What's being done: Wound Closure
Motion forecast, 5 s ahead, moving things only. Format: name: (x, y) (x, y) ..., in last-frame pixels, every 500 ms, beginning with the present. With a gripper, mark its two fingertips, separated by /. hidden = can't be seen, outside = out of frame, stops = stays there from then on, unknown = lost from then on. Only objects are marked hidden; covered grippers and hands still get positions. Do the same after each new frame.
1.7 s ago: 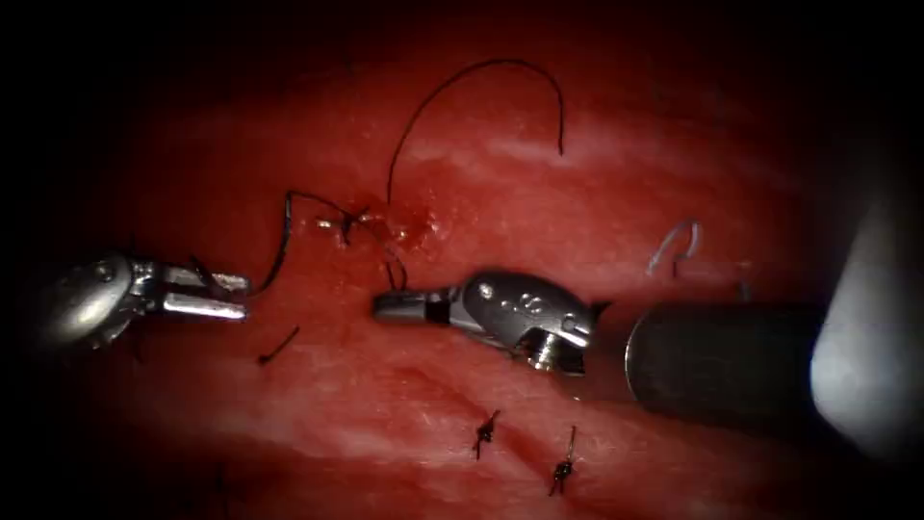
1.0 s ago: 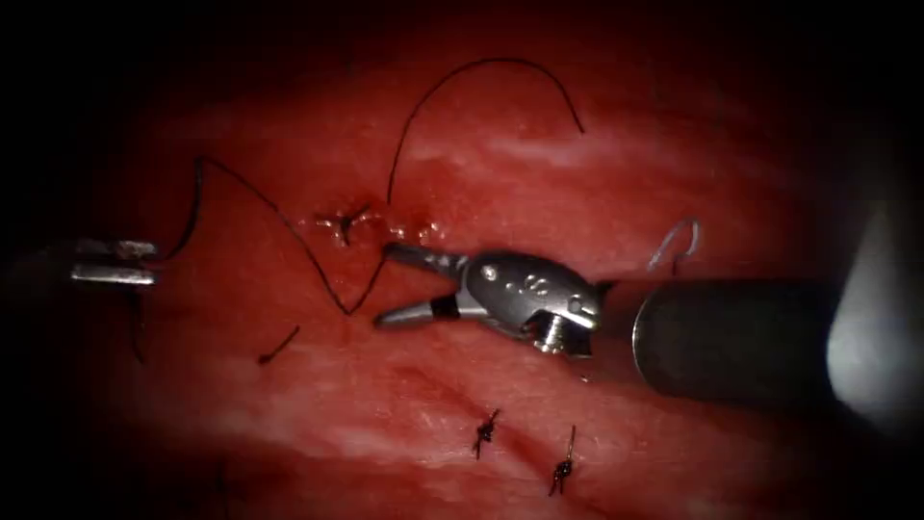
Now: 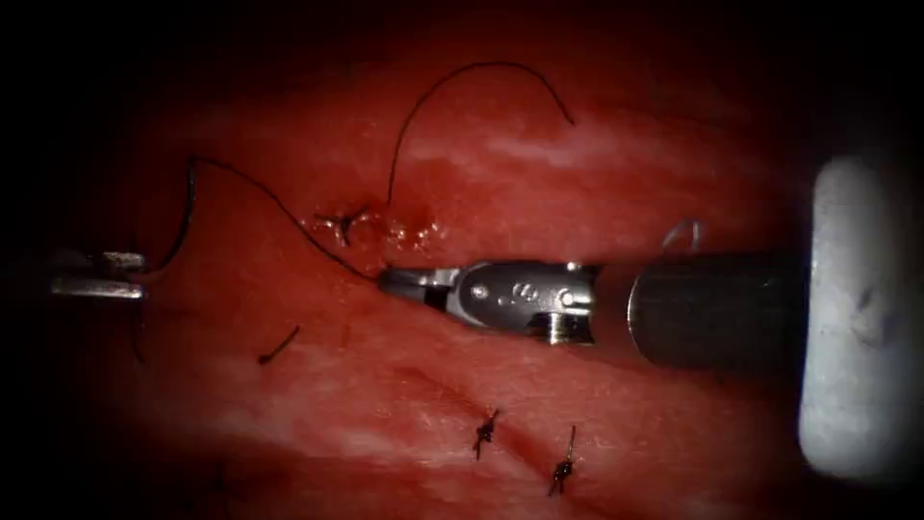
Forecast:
black suture thread: (390, 182) (378, 211) (366, 241) (326, 269) (316, 272) (291, 253) (273, 243) stops
curved suture needle: (175, 240) (179, 239) (183, 237) (185, 239) (182, 233) (170, 194) (149, 180) (143, 198) (137, 215) (126, 231) (129, 250)
left gripper: (144, 261)/(143, 292) (150, 260)/(149, 289) (156, 259)/(155, 287) (159, 259)/(157, 287) (158, 252)/(157, 280) (154, 213)/(154, 238) (137, 200)/(138, 225) (127, 220)/(130, 248) (118, 237)/(122, 266) (98, 258)/(102, 291) (95, 283)/(99, 318)
right gripper: (380, 274)/(380, 285) (365, 311)/(364, 322) (350, 347)/(348, 359) (335, 373)/(335, 396) (341, 337)/(345, 409) (401, 294)/(401, 383) (407, 182)/(392, 265) (372, 149)/(362, 187) (366, 158)/(364, 169) (373, 149)/(369, 161) (398, 136)/(382, 180)

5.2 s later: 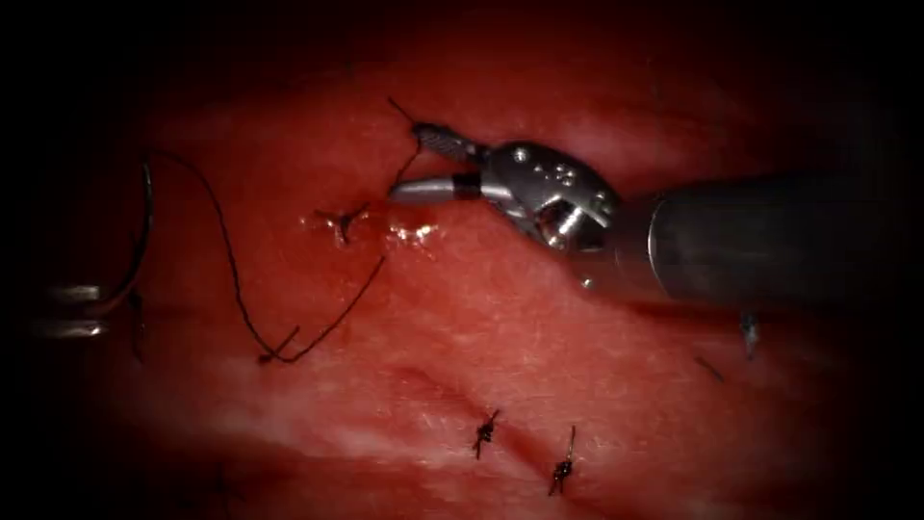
black suture thread: (274, 251) (283, 266) (282, 274) (278, 281) (275, 288) (274, 301) (273, 317) (272, 332) (273, 329) (293, 311) (316, 298)
curved suture needle: (134, 257) (150, 276) hidden hidden hidden hidden hidden (143, 231) (139, 228) (153, 215) (176, 213)
left gripper: (100, 293)/(104, 328) (116, 318)/(117, 351) outside outside outside outside outside (218, 347)/(222, 436) (208, 363)/(209, 406) (253, 348)/(251, 362) (309, 326)/(308, 342)
right gripper: (414, 130)/(390, 194) (467, 144)/(444, 214) (457, 162)/(433, 233) (431, 180)/(406, 251) (405, 199)/(379, 269) (400, 208)/(375, 279) (399, 214)/(376, 286) (399, 221)/(377, 293) (394, 225)/(372, 297) (376, 262)/(359, 339) (368, 279)/(353, 361)

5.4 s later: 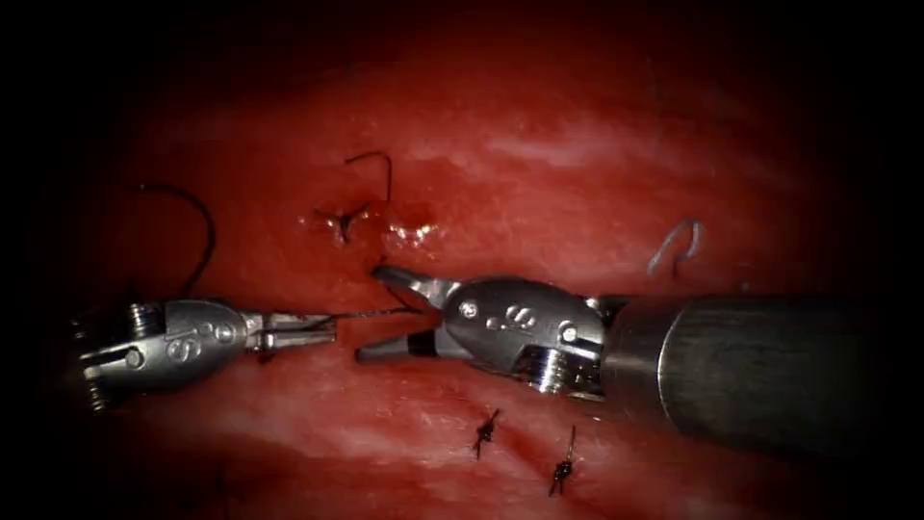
black suture thread: (332, 293) (336, 293) (342, 284) (347, 274) (351, 265) (355, 256) (353, 246) (359, 232) (383, 225) (388, 229) (368, 243)
curved suture needle: (193, 221) (201, 218) (207, 218) (213, 218) (207, 216) (194, 213) (174, 210) (171, 205) (202, 197) (212, 206) (208, 246)
left gripper: (335, 321)/(335, 337) (355, 316)/(352, 334) (302, 278)/(308, 335) (249, 239)/(264, 336) (230, 238)/(245, 323) (233, 263)/(241, 301) (230, 266)/(232, 277) (240, 244)/(243, 256) (289, 227)/(294, 238) (316, 231)/(322, 242) (303, 274)/(309, 286)
right gripper: (372, 270)/(355, 354) (362, 290)/(351, 332) (379, 286)/(372, 316) (396, 281)/(393, 300) (407, 266)/(399, 301) (413, 245)/(396, 313) (443, 227)/(429, 285) (435, 219)/(433, 231) (351, 227)/(349, 239) (327, 226)/(320, 256) (313, 186)/(297, 264)

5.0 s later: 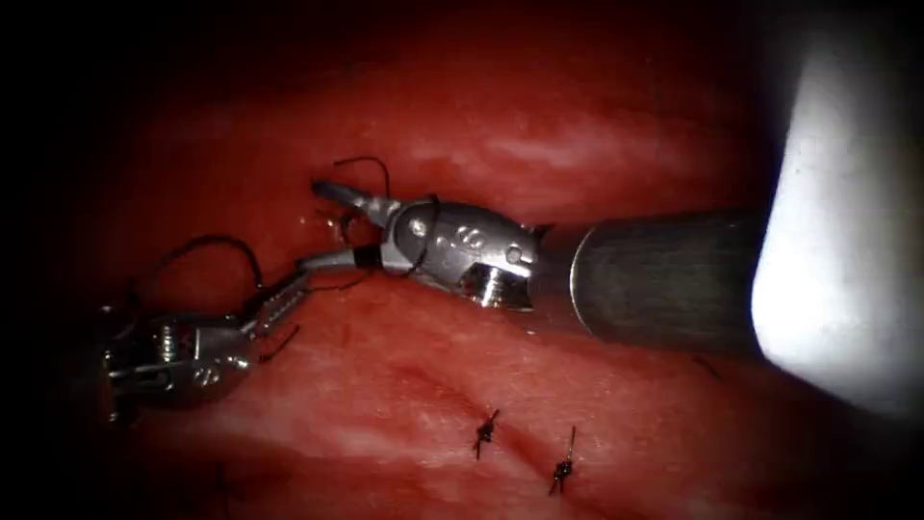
black suture thread: (368, 243) (358, 231) (364, 234) (367, 236) (370, 241) (369, 250) (366, 244) (367, 234) (371, 219) (367, 199) (360, 187)
curved suture needle: (208, 246) (193, 166) (229, 169) (234, 171) (237, 185) (241, 224) (238, 231) (240, 213) (244, 196) (243, 176) (239, 154)
left gripper: (303, 274)/(309, 286) (293, 182)/(300, 201) (335, 197)/(340, 210) (340, 207)/(346, 220) (340, 230)/(345, 240) (334, 278)/(340, 290) (335, 278)/(342, 290) (341, 255)/(348, 268) (349, 233)/(356, 246) (348, 208)/(354, 221) (340, 180)/(346, 193)
right gripper: (313, 186)/(297, 264) (310, 217)/(297, 293) (315, 230)/(299, 307) (312, 253)/(312, 318) (321, 245)/(321, 303) (320, 222)/(315, 264) (330, 196)/(312, 249) (341, 170)/(311, 238) (359, 144)/(320, 214) (354, 125)/(317, 186) (341, 121)/(313, 165)

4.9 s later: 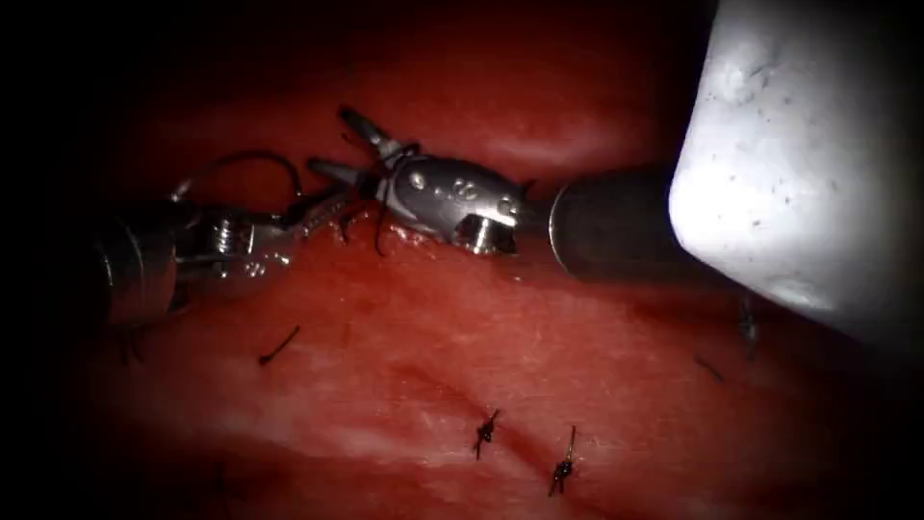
black suture thread: (362, 186) (352, 188) (372, 165) (375, 168) (377, 172) (378, 180) (378, 186) (377, 190) (377, 195) (385, 199) (354, 201)
curved suture needle: (243, 160) (224, 129) hidden hidden hidden hidden hidden hidden hidden hidden hidden
left gripper: (346, 189)/(352, 202) (315, 142)/(321, 156) (333, 51)/(339, 62) outside outside outside outside outside outside outside (211, 100)/(217, 113)
right gripper: (342, 111)/(309, 163) (336, 162)/(328, 173) (371, 194)/(361, 205) (364, 235)/(354, 247) (359, 273)/(349, 284) (362, 291)/(352, 303) (360, 302)/(350, 315) (362, 308)/(352, 321) (364, 313)/(354, 326) (430, 298)/(383, 368) (393, 253)/(362, 328)

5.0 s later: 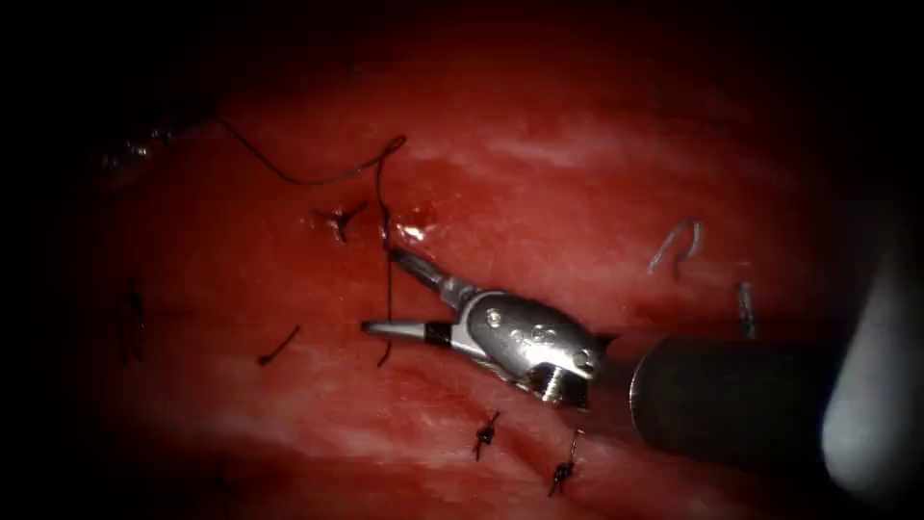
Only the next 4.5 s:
black suture thread: (354, 201) (371, 240) (383, 260) (389, 251) (394, 242) (390, 243) (378, 251) (375, 257) (372, 256) (368, 265)
curved suture needle: hidden hidden (207, 224) (231, 210) (253, 193) (253, 184) (233, 182) (228, 182) (217, 189) (209, 231)
left gripper: (211, 100)/(217, 113) (264, 182)/(270, 195) (309, 225)/(314, 239) (335, 207)/(341, 222) (355, 189)/(360, 204) (355, 185)/(359, 200) (333, 187)/(338, 204) (328, 188)/(333, 205) (319, 202)/(325, 218) (301, 277)/(307, 292)
right gripper: (393, 253)/(362, 328) (360, 220)/(347, 257) (341, 200)/(340, 214) (343, 216)/(345, 230) (344, 250)/(351, 266) (326, 264)/(355, 303) (309, 288)/(366, 351) (328, 337)/(390, 387) (351, 361)/(375, 380) (356, 309)/(369, 323)

